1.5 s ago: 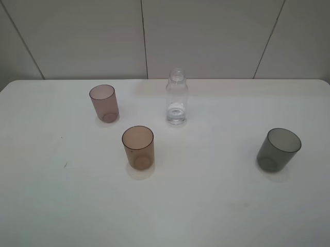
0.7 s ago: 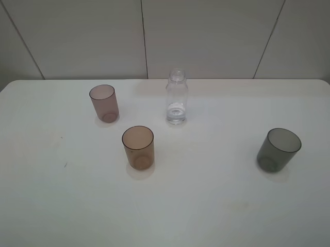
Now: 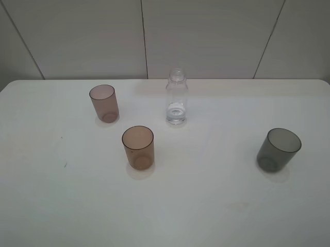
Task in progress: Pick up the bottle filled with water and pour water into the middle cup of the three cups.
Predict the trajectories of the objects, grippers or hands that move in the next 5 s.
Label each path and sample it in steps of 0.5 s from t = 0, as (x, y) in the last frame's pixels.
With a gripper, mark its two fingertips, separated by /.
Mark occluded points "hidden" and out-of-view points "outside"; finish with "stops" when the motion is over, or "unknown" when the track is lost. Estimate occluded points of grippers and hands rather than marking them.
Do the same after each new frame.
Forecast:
black robot gripper: outside outside outside (214, 65)/(229, 46) (198, 93)/(212, 80) (193, 106)/(209, 96) (184, 106)/(203, 98) (174, 102)/(196, 96) (165, 99)/(189, 95) (163, 99)/(188, 94) (161, 100)/(186, 94)

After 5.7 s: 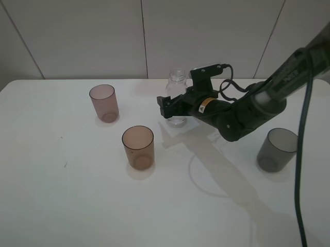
clear plastic bottle: (177, 97) (177, 97) (177, 98) (177, 98) (179, 87) (182, 80) (187, 100) (179, 104) (175, 104) (171, 102) (169, 102)
black robot gripper: (158, 98)/(184, 93) (157, 102)/(184, 95) (156, 101)/(183, 94) (160, 101)/(182, 94) (165, 94)/(184, 83) (170, 91)/(188, 75) (177, 113)/(193, 94) (173, 117)/(182, 94) (174, 116)/(175, 91) (173, 113)/(169, 90) (172, 113)/(164, 89)

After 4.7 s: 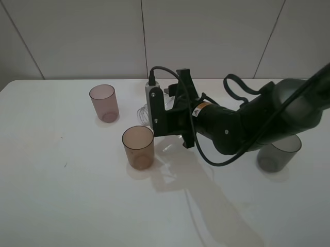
clear plastic bottle: (170, 102) (169, 102) (169, 103) (167, 100) (164, 99) (164, 98) (164, 95) (165, 94) (165, 92) (162, 91) (161, 91)
black robot gripper: (172, 114)/(166, 91) (172, 112)/(164, 89) (173, 112)/(164, 89) (172, 108)/(162, 85) (170, 105)/(157, 82) (170, 104)/(157, 82) (171, 101)/(157, 79) (171, 99)/(157, 77) (172, 96)/(156, 76) (170, 95)/(153, 76) (169, 95)/(151, 77)

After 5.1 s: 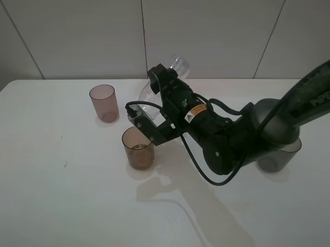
clear plastic bottle: (161, 91) (157, 89) (157, 89) (161, 93) (169, 82) (176, 67) (181, 78) (182, 94) (185, 94) (187, 94) (189, 94)
black robot gripper: (169, 95)/(151, 77) (166, 94)/(146, 78) (166, 93)/(146, 77) (166, 99)/(153, 76) (164, 94)/(173, 72) (162, 76)/(182, 64) (168, 84)/(189, 75) (169, 94)/(190, 86) (167, 81)/(190, 75) (166, 69)/(190, 64) (167, 49)/(191, 44)

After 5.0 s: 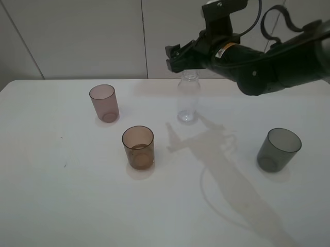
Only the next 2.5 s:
black robot gripper: (167, 49)/(191, 44) (229, 49)/(243, 26) outside outside outside outside

